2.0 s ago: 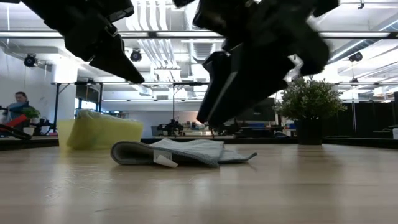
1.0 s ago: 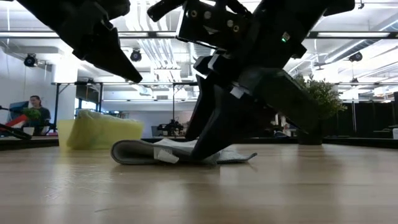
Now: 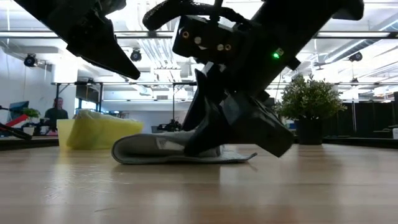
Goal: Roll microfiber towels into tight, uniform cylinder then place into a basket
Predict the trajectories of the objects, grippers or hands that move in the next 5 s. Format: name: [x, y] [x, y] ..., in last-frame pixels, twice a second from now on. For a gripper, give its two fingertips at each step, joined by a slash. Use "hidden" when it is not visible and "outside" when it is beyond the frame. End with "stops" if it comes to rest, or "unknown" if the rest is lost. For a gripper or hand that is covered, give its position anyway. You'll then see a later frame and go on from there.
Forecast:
grey microfiber towel: [177, 150] [177, 148] [199, 134] [219, 142] [235, 149] [242, 152] [248, 153] [253, 151] [256, 152] [259, 153] [263, 153]
left gripper: [137, 79]/[140, 75] [137, 79]/[140, 75] [137, 79]/[140, 75] [136, 82]/[139, 78] [136, 83]/[139, 79] [137, 83]/[140, 79] [137, 83]/[140, 79] [137, 83]/[140, 79] [137, 84]/[140, 80] [141, 84]/[144, 80] [166, 81]/[170, 76]
right gripper: [187, 153]/[184, 132] [191, 145]/[193, 129] [211, 101]/[214, 90] [250, 119]/[250, 109] [278, 139]/[277, 129] [287, 155]/[288, 142] [296, 156]/[294, 141] [300, 149]/[300, 133] [305, 153]/[301, 134] [310, 159]/[301, 137] [316, 159]/[306, 137]

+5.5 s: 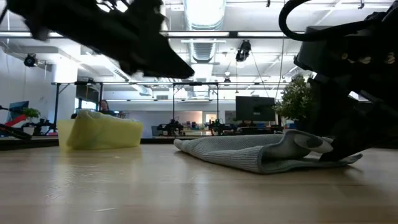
grey microfiber towel: [267, 153] [274, 155] [283, 156] [288, 157] [289, 157] [286, 157] [280, 156] [273, 155] [266, 154] [263, 154] [262, 154]
left gripper: [188, 77]/[194, 73] [220, 107]/[225, 102] [242, 115]/[248, 110] [250, 131]/[257, 125] [245, 142]/[252, 137] [243, 144]/[249, 140] [238, 142]/[245, 139] [228, 139]/[234, 135] [218, 135]/[224, 132] [208, 138]/[214, 134] [198, 144]/[204, 139]
right gripper: [321, 160]/[311, 138] [328, 162]/[318, 138] [340, 163]/[332, 139] [347, 164]/[341, 141] [350, 164]/[344, 142] [350, 164]/[343, 143] [340, 155]/[330, 137] [322, 141]/[309, 125] [304, 127]/[287, 114] [282, 134]/[266, 120] [257, 150]/[244, 132]

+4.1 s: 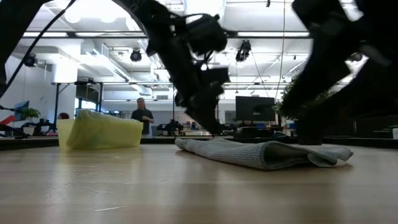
grey microfiber towel: [264, 154] [262, 154] [261, 154] [265, 154] [269, 155] [261, 157] [261, 157] [261, 157] [257, 157] [252, 157] [248, 156]
left gripper: [215, 134]/[221, 131] [205, 140]/[211, 136] [195, 145]/[201, 141] [196, 144]/[202, 142] [197, 144]/[202, 142] [183, 130]/[189, 128] [187, 115]/[192, 113] [187, 124]/[194, 117] [182, 127]/[191, 119] [178, 130]/[189, 121] [173, 133]/[186, 123]
right gripper: [300, 123]/[281, 111] [275, 138]/[260, 123] [251, 154]/[239, 135] [272, 160]/[265, 145] [286, 166]/[277, 149] [341, 137]/[307, 114] [359, 141]/[332, 121] [354, 157]/[335, 138] [345, 157]/[330, 141] [336, 158]/[325, 145] [327, 159]/[320, 149]

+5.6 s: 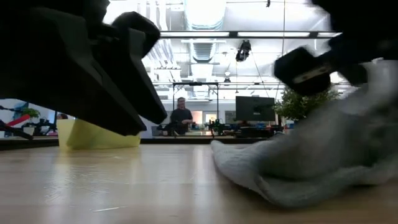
grey microfiber towel: [317, 156] [316, 152] [310, 149] [307, 146] [303, 145] [300, 146] [299, 147] [301, 145] [297, 146] [296, 151] [296, 157]
left gripper: [141, 133]/[164, 120] [138, 99]/[166, 88] [170, 64]/[196, 53] [208, 93]/[224, 78] [248, 120]/[255, 103] [238, 142]/[242, 130] [208, 163]/[213, 157] [224, 142]/[233, 135] [260, 23]/[275, 15] [258, 78]/[269, 69] [252, 146]/[260, 135]
right gripper: [382, 81]/[376, 72] [397, 138]/[388, 126] [395, 165]/[386, 155] [388, 168]/[378, 159] [379, 167]/[370, 158] [377, 167]/[368, 158] [377, 167]/[368, 158] [378, 167]/[369, 158] [378, 167]/[369, 158] [378, 165]/[369, 156] [378, 162]/[369, 154]

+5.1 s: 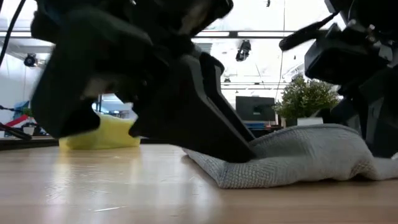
grey microfiber towel: [295, 158] [297, 132] [297, 134] [297, 135] [298, 135] [298, 135] [300, 137] [292, 143] [288, 156] [294, 161] [304, 163]
left gripper: [251, 159]/[258, 148] [248, 102]/[255, 96] [246, 77]/[258, 63] [253, 50]/[272, 38] [252, 83]/[272, 68] [248, 137]/[267, 115] [246, 104]/[255, 98] [219, 116]/[226, 112] [201, 148]/[208, 144] [202, 164]/[210, 158] [208, 171]/[217, 163]
right gripper: [378, 162]/[369, 153] [365, 103]/[358, 94] [365, 104]/[358, 95] [366, 107]/[358, 98] [368, 107]/[360, 98] [371, 107]/[363, 98] [374, 129]/[367, 120] [348, 132]/[341, 125] [342, 149]/[335, 144] [360, 157]/[352, 152] [381, 158]/[373, 153]

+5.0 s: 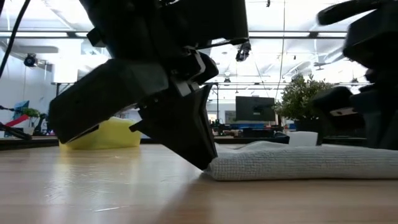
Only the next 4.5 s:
grey microfiber towel: [303, 162] [311, 164] [314, 161] [314, 159] [314, 159] [310, 162] [309, 164] [308, 162] [307, 158] [306, 154]
left gripper: [208, 170]/[217, 163] [210, 173]/[221, 165] [211, 174]/[223, 166] [212, 174]/[223, 166] [212, 174]/[223, 166] [213, 174]/[224, 166] [211, 173]/[223, 165] [223, 153]/[236, 145] [242, 123]/[257, 115] [261, 92]/[277, 85]
right gripper: [381, 158]/[373, 153] [382, 153]/[368, 150] [388, 112]/[353, 104] [388, 120]/[345, 96] [382, 156]/[340, 116] [369, 175]/[330, 144] [382, 181]/[362, 151] [387, 178]/[374, 152] [384, 172]/[373, 152] [382, 166]/[372, 151]

